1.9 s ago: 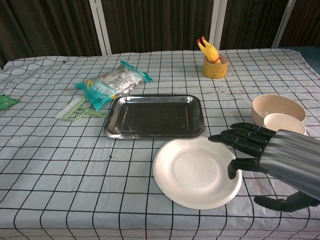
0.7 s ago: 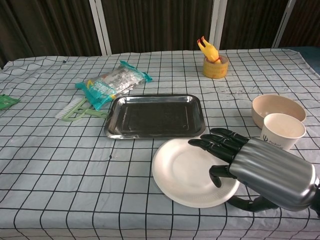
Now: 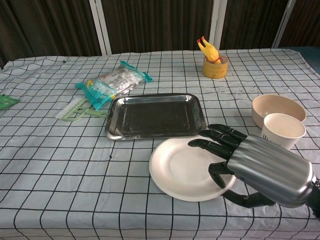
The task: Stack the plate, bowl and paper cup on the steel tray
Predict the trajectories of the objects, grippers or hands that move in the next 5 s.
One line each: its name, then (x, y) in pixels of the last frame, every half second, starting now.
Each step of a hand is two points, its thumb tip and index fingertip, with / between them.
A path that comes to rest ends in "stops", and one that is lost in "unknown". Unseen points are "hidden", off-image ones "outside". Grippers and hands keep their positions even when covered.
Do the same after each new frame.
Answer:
white paper plate: (193, 167) (193, 165) (187, 132) (176, 95) (168, 95) (157, 103) (153, 108) (156, 114) (157, 116) (162, 119) (150, 119)
five-fingered robot hand: (222, 193)/(223, 187) (224, 178)/(226, 171) (222, 142)/(225, 136) (195, 101)/(199, 96) (179, 100)/(180, 95) (166, 111)/(167, 107) (163, 119)/(162, 115) (168, 128)/(154, 112) (174, 130)/(145, 97) (182, 128)/(149, 101) (175, 127)/(142, 99)

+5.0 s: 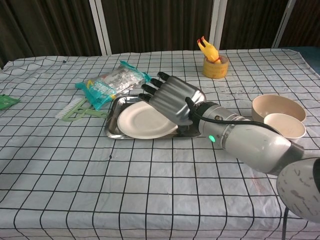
five-fingered robot hand: (175, 127)/(142, 99) (187, 116)/(153, 94) (233, 129)/(187, 79) (183, 141)/(159, 134) (165, 151)/(149, 147) (166, 143)/(151, 140) (166, 138)/(152, 135) (223, 137)/(192, 112) (284, 110)/(254, 82) (309, 113)/(288, 88) (314, 124)/(298, 104)

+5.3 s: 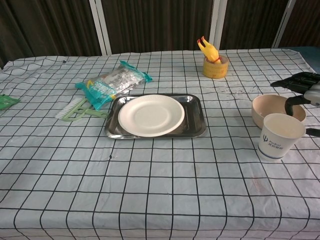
beige bowl: (278, 113) (276, 112) (276, 98) (239, 73) (181, 86) (159, 96) (151, 102) (149, 104) stops
five-fingered robot hand: (306, 131)/(290, 116) (300, 128)/(290, 119) (291, 115)/(287, 107) (250, 89)/(248, 81) (191, 102)/(188, 94) (167, 112)/(166, 104) (158, 117)/(153, 107) (171, 118)/(155, 99) (227, 111)/(204, 87) (304, 122)/(282, 102) (312, 138)/(293, 121)

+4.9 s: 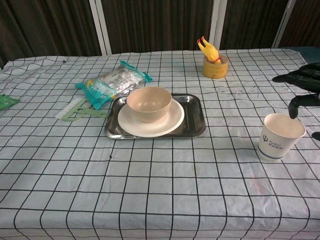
white paper cup: (280, 136) (280, 136) (281, 135) (272, 121) (229, 95) (161, 79) (145, 88) (148, 96) stops
five-fingered robot hand: (313, 135)/(293, 118) (308, 148)/(293, 134) (300, 145)/(295, 136) (285, 126)/(282, 119) (240, 98)/(237, 90) (166, 83)/(165, 75) (149, 92)/(148, 85) (152, 101)/(150, 94) (155, 99)/(150, 92) (186, 91)/(172, 76) (293, 84)/(261, 47)

